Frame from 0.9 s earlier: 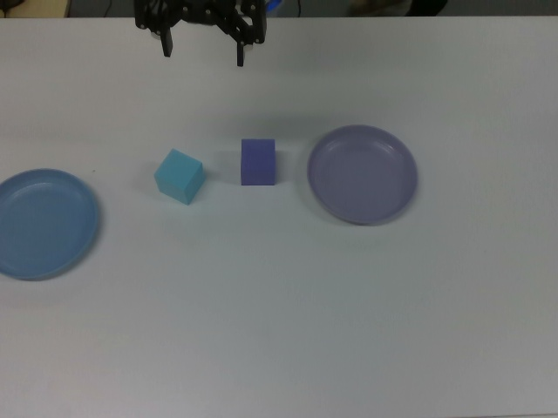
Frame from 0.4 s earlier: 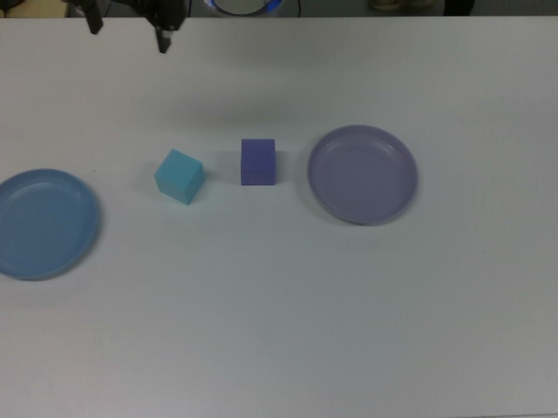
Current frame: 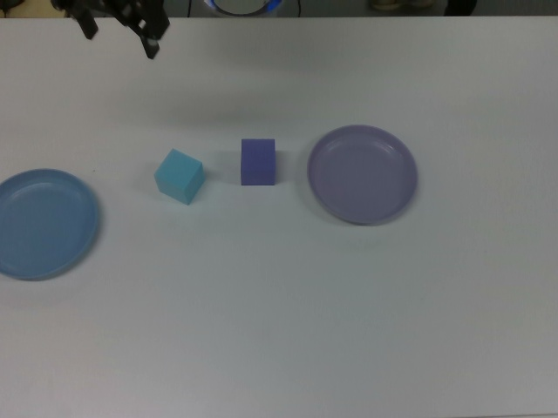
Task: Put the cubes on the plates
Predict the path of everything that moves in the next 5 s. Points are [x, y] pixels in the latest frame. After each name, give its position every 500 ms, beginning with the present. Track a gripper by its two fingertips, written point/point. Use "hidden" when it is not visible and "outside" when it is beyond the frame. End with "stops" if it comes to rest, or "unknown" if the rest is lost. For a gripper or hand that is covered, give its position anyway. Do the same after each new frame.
light blue cube: [180, 177] [180, 177] [180, 176] [172, 182] [149, 187] [21, 187] [4, 210] [7, 217] stops
gripper: [98, 39]/[154, 57] [143, 93]/[189, 113] [155, 158]/[195, 184] [163, 169]/[201, 195] [142, 180]/[170, 201] [24, 174]/[48, 200] [0, 191]/[24, 220] [7, 173]/[43, 209] [152, 108]/[207, 116] [235, 146]/[287, 144] [226, 154]/[276, 157]

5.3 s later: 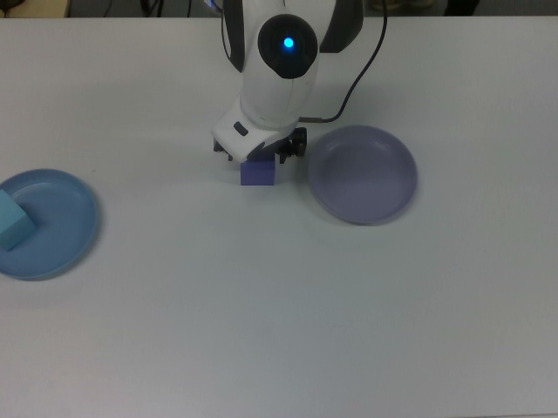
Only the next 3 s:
purple cube: [258, 162] [263, 159] [308, 152] [358, 159] [374, 177] stops
gripper: [233, 157]/[281, 160] [240, 163]/[272, 165] [301, 142]/[333, 143] [344, 144]/[382, 147] [328, 89]/[382, 100] outside/[309, 5] [158, 10]/[224, 26]

